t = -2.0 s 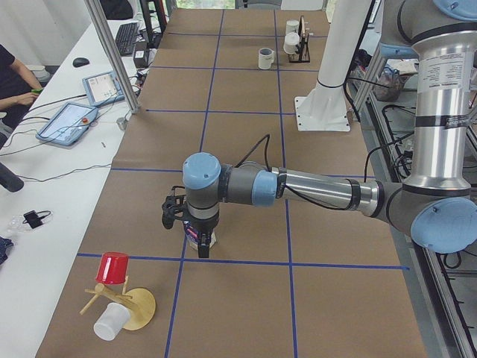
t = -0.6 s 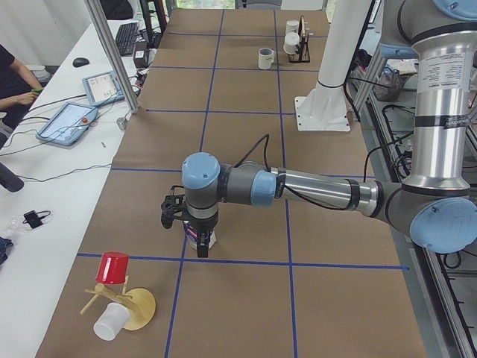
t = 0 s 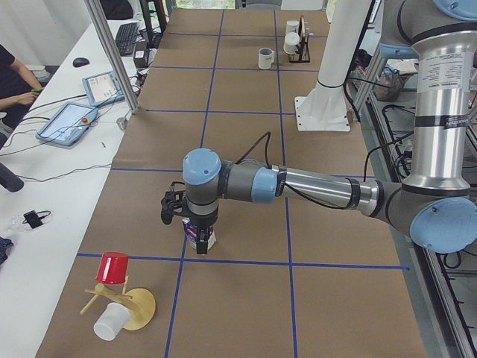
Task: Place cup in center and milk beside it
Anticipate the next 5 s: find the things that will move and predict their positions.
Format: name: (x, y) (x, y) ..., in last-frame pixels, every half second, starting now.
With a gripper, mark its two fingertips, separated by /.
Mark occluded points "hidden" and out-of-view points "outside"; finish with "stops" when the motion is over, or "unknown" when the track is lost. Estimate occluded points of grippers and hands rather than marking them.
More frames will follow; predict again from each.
white mug: (265, 59) (265, 59) (265, 59) (265, 59) (265, 59) (265, 59) (265, 59) (265, 59) (254, 58) (241, 58) (227, 57)
robot's left gripper: (203, 251)/(205, 225) (193, 244)/(198, 218) (192, 242)/(196, 216) (191, 241)/(196, 216) (192, 242)/(197, 216) (192, 243)/(197, 218) (192, 243)/(197, 218) (192, 243)/(196, 217) (193, 237)/(197, 211) (192, 233)/(196, 208) (191, 233)/(195, 207)
robot's right gripper: (246, 8)/(246, 2) (241, 7)/(241, 1) (236, 12)/(232, 8) (240, 31)/(233, 27) (250, 42)/(241, 39) (259, 51)/(249, 47) (263, 53)/(253, 49) (264, 55)/(256, 52) (261, 55)/(261, 55) (252, 50)/(252, 50) (227, 52)/(227, 52)

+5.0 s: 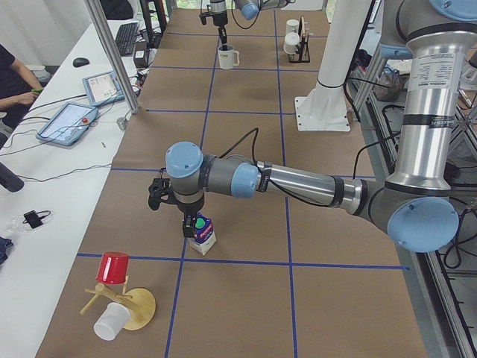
white mug: (227, 57) (213, 78) (204, 93) (204, 97) stops
robot's left gripper: (191, 233)/(195, 207) (190, 233)/(194, 208) (188, 236)/(191, 210) (187, 236)/(191, 210) (182, 223)/(188, 197) (178, 213)/(192, 192) (182, 220)/(200, 201) (188, 228)/(206, 210) (190, 234)/(207, 215) stops
robot's right gripper: (227, 52)/(227, 52) (207, 76)/(207, 76) (206, 89)/(206, 88) (207, 93)/(208, 90) (201, 84)/(203, 77) (196, 58)/(200, 53) (198, 42)/(202, 37) (199, 40)/(203, 35) stops

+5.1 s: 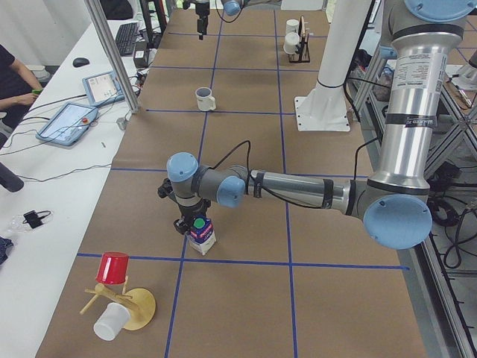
blue and white milk carton: (200, 233) (193, 209) (186, 184) (190, 153) (200, 121) (205, 103) (205, 103) (206, 104) (206, 104) (206, 104) hidden
robot's left gripper: (188, 232)/(203, 217) (189, 222)/(199, 212) (178, 182)/(186, 173) (186, 135)/(190, 128) (195, 105)/(197, 99) (202, 95)/(203, 89) (203, 96)/(204, 91) (201, 98)/(203, 87) (195, 93)/(197, 79) (198, 122)/(200, 106) (189, 177)/(196, 158)
robot's right gripper: (203, 41)/(206, 36) (203, 43)/(207, 38) (204, 43)/(207, 38) (204, 44)/(208, 39) (205, 44)/(208, 39) (205, 44)/(208, 39) (205, 44)/(209, 39) (206, 44)/(209, 39) (212, 43)/(214, 37) (212, 36)/(215, 31) (215, 21)/(217, 14)

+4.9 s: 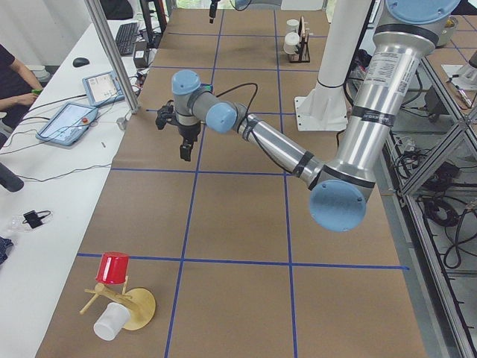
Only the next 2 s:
robot's left gripper: (189, 159)/(195, 141) (192, 215)/(199, 194) (199, 246)/(202, 222) (201, 257)/(202, 232) (201, 261)/(201, 235)
robot's right gripper: (213, 25)/(215, 19) (222, 13)/(223, 6) (232, 9)/(233, 2) (235, 6)/outside (236, 5)/outside

